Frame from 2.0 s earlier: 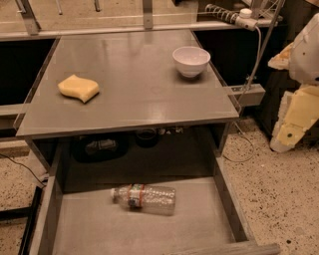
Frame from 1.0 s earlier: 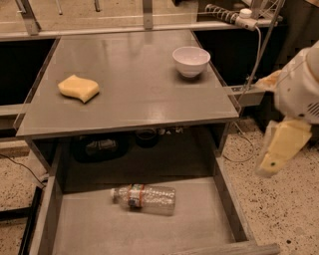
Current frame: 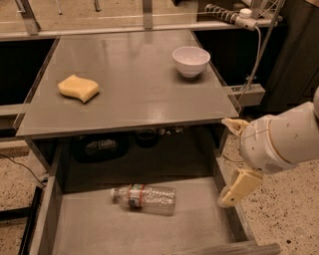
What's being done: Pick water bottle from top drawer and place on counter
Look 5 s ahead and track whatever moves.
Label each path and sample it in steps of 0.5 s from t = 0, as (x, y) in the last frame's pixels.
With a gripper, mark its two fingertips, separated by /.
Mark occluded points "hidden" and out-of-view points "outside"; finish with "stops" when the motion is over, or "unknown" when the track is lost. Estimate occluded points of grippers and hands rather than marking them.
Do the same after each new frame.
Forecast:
robot gripper with yellow fingers: (222, 121)/(221, 205) (213, 129)/(215, 213) (199, 141)/(201, 221) (181, 154)/(184, 229) (168, 164)/(168, 236) (165, 164)/(162, 232) (165, 163)/(159, 229) (163, 170)/(157, 223) (160, 176)/(155, 217) (157, 181)/(153, 212) (157, 182)/(153, 210)

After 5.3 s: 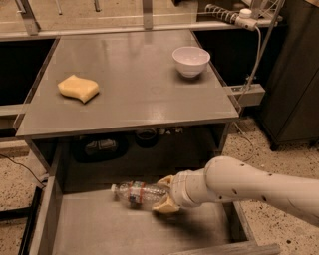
clear plastic water bottle: (145, 194) (143, 191) (144, 182) (148, 167) (153, 148) (157, 130) (155, 113) (148, 94) (144, 84) (138, 84) (137, 84)
robot gripper with yellow fingers: (157, 183)/(153, 209) (156, 180)/(153, 207) (159, 169)/(157, 198) (164, 153)/(163, 184) (169, 134)/(166, 165) (173, 114)/(170, 146) (170, 98)/(167, 128) (163, 81)/(162, 109) (159, 73)/(156, 98) (154, 74)/(150, 97) (153, 75)/(147, 97)

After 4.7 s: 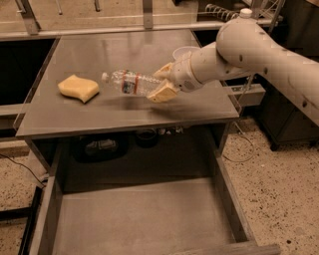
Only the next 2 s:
clear plastic water bottle: (137, 84) (137, 84) (137, 84) (139, 83) (145, 85)
robot gripper with yellow fingers: (153, 75)/(148, 97) (153, 75)/(147, 97) (154, 75)/(147, 97) (156, 70)/(148, 100) (163, 58)/(152, 115)

